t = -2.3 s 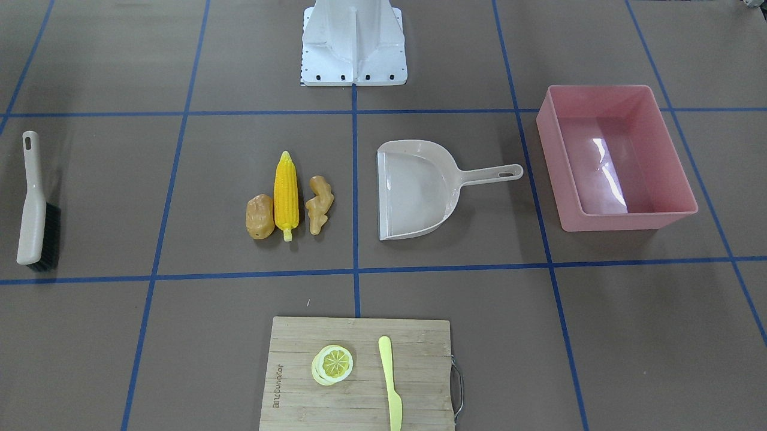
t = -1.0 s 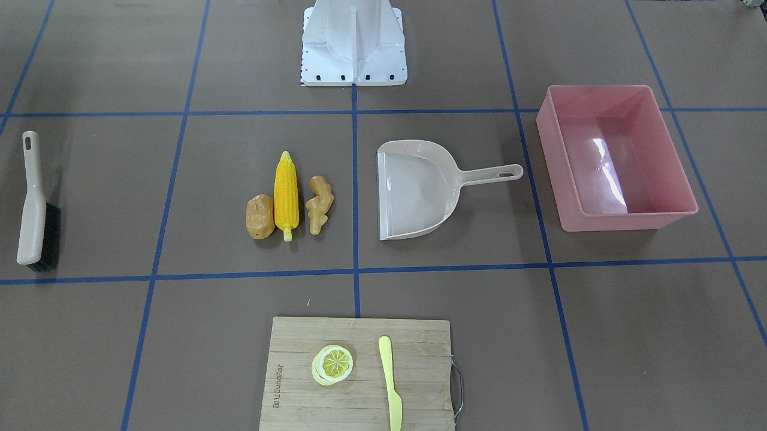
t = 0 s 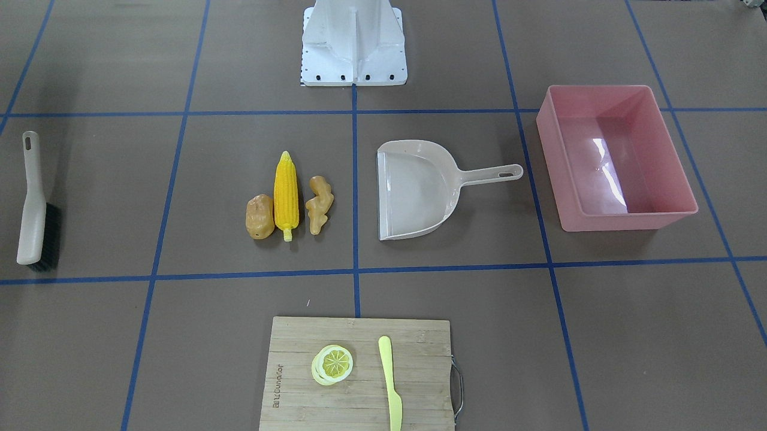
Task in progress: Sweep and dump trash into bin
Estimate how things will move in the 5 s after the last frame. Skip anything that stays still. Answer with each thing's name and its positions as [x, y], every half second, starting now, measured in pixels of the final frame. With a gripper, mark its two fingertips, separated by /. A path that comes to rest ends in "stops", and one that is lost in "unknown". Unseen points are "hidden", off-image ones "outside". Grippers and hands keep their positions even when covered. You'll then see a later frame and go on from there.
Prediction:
white brush with black bristles: [35, 213] [35, 213] [35, 213] [35, 213] [33, 215] [30, 217] [25, 219] [36, 217] [54, 215] [71, 213] [85, 208]
robot's left gripper: outside outside/[736, 173] [680, 190]/[627, 159] [606, 158]/[563, 124] [587, 166]/[558, 127] [562, 199]/[543, 160] [515, 190]/[504, 152] [495, 183]/[487, 145] [498, 190]/[491, 152] [498, 198]/[491, 161] [493, 206]/[488, 174]
robot's right gripper: outside [37, 144]/outside [49, 144]/[3, 150] [57, 146]/[14, 152] [53, 152]/[30, 155] [50, 153]/[36, 155] [46, 151]/[32, 153] [59, 148]/[46, 150] [79, 145]/[67, 148] [95, 135]/[85, 138] [105, 127]/[94, 130]

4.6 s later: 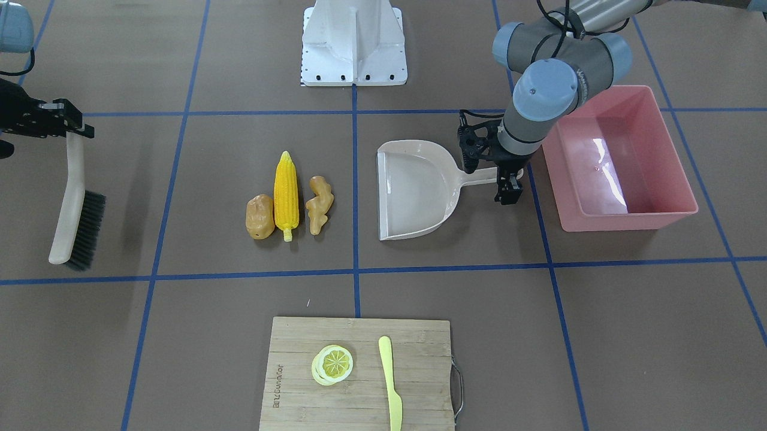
white brush with black bristles: [75, 212] [89, 207] [125, 196] [170, 187] [199, 190] [228, 193] [254, 192] [279, 189] [304, 185] [318, 179] [330, 173]
white dustpan: [424, 188] [425, 189] [423, 194] [415, 199] [400, 195] [384, 192] [378, 192] stops
yellow corn cob: [286, 195] [286, 195] [286, 195] [287, 195] [291, 195] [294, 194] [303, 191] [316, 185] [330, 179] [339, 179] [348, 179]
brown potato: [260, 217] [260, 217] [260, 217] [261, 217] [266, 217] [271, 217] [286, 216] [311, 215] [335, 214] [347, 217] [357, 220]
tan ginger root: [319, 205] [319, 205] [319, 205] [319, 205] [321, 204] [323, 204] [330, 197] [343, 185] [355, 173] [365, 172] [374, 172]
robot's left gripper: [498, 200]/[491, 163] [491, 202]/[487, 181] [489, 189]/[489, 188] [475, 194]/[475, 193] [451, 192]/[451, 191] [440, 185]/[440, 184] stops
robot's right gripper: [97, 134]/[86, 137] [110, 124]/[100, 127] [133, 119]/[124, 124] [180, 109]/[170, 114] [216, 121]/[207, 125] [243, 126]/[235, 131] [254, 127]/[246, 131] [274, 126]/[265, 130] [305, 119]/[296, 123] [339, 111]/[330, 115] [356, 104]/[346, 108]

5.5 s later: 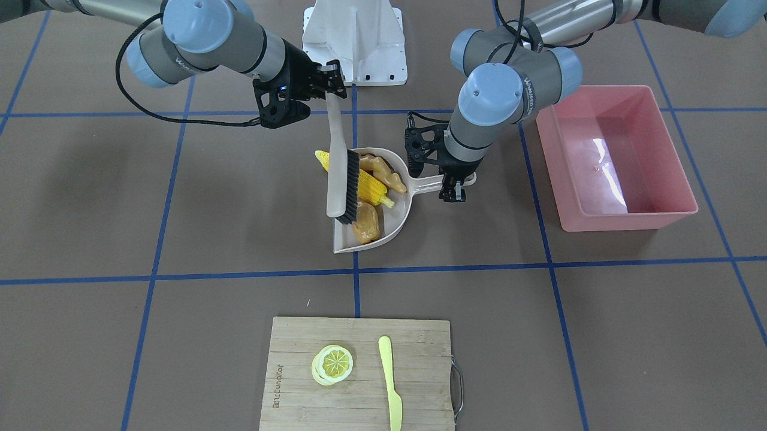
white brush with black bristles: [340, 168] [279, 190] [198, 210] [115, 230] [69, 228] hidden hidden hidden hidden hidden hidden
white dustpan: [380, 198] [380, 199] [375, 201] [369, 204] [357, 202] [382, 212] [411, 223] [487, 184] [563, 144] [639, 105] [694, 86]
yellow corn cob: [356, 180] [356, 180] [349, 182] [342, 186] [327, 183] [350, 193] [376, 205] [453, 166] [530, 127] [606, 87] [661, 65]
brown potato: [366, 223] [366, 223] [362, 226] [358, 230] [347, 229] [379, 242] [416, 256] [495, 215] [575, 174] [654, 133] [712, 113]
tan ginger root: [382, 172] [383, 174] [377, 175] [369, 176] [355, 173] [377, 182] [403, 192] [475, 152] [547, 113] [618, 74] [668, 53]
robot's left gripper: [441, 191]/[441, 190] [442, 193]/[441, 192] [438, 195]/[438, 194] [426, 189]/[426, 188] [417, 185]/[416, 184] [416, 185]/[416, 184] [474, 195]/[473, 194] [550, 170]/[549, 169] [623, 125]/[622, 124] [688, 87]/[687, 86] [736, 67]/[735, 66]
robot's right gripper: [349, 93]/[338, 96] [301, 104]/[290, 108] [221, 138]/[211, 141] [142, 154]/[131, 157] [94, 154]/[82, 157] [41, 154]/[28, 156] outside outside outside outside outside

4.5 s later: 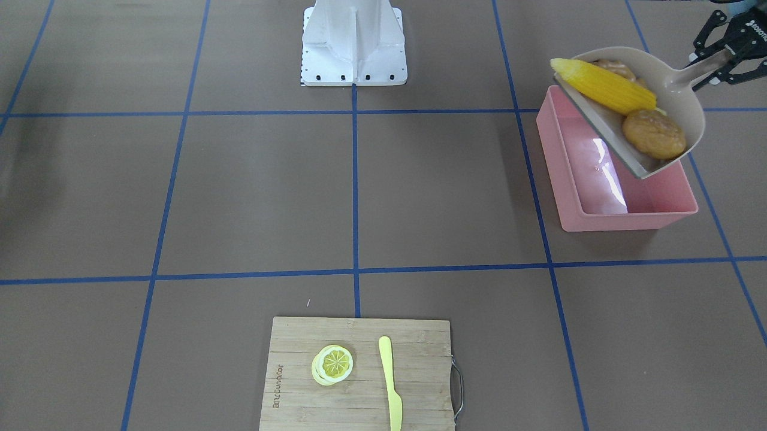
white dustpan: [639, 105] [694, 86] [696, 81] [693, 77] [690, 74] [687, 71] [684, 68] [680, 70] [676, 71] [676, 70] [681, 66]
yellow corn cob: [606, 87] [661, 65] [663, 63] [659, 63] [655, 64] [653, 64] [651, 65] [647, 74] [643, 83] [634, 108] [621, 145]
brown potato: [654, 133] [712, 113] [715, 107] [713, 103] [710, 99] [707, 95] [703, 92] [691, 101] [678, 110] [654, 131] [621, 163]
tan ginger root: [618, 74] [668, 53] [668, 49] [663, 47] [660, 46] [662, 46] [665, 47] [654, 55] [644, 63] [634, 81] [626, 106]
robot's left gripper: [688, 87]/[687, 86] [736, 67]/[735, 66] [736, 60]/[735, 59] [728, 52]/[727, 51] [723, 35]/[722, 34] [727, 25]/[726, 24] [736, 26]/[736, 25] [738, 28]/[737, 28] [729, 25]/[729, 25] [730, 21]/[729, 20] [740, 11]/[739, 10]

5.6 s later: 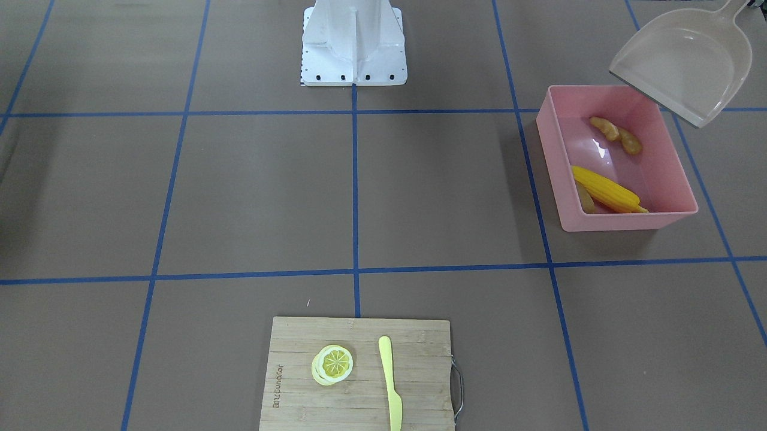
white dustpan: [687, 62] [697, 90] [708, 117] [612, 136] [494, 154] [459, 158] [440, 161] [440, 163] [442, 166] stops
robot's left gripper: [748, 2]/[747, 2] outside outside [688, 105]/[687, 104] [561, 136]/[560, 135] [515, 155]/[515, 154] [500, 160]/[500, 159] [500, 164]/[500, 162] [510, 170]/[508, 139] [532, 162]/[520, 124] [647, 182]/[605, 149]

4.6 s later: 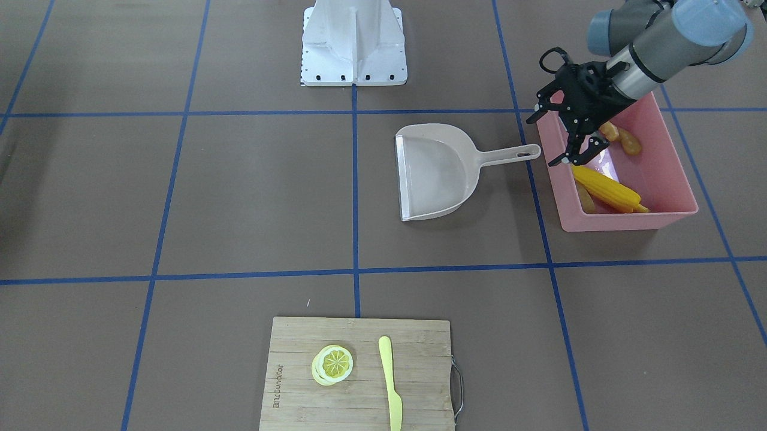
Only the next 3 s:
robot's left gripper: [549, 166]/[530, 127] [690, 184]/[642, 154] outside/[722, 155] outside outside outside outside

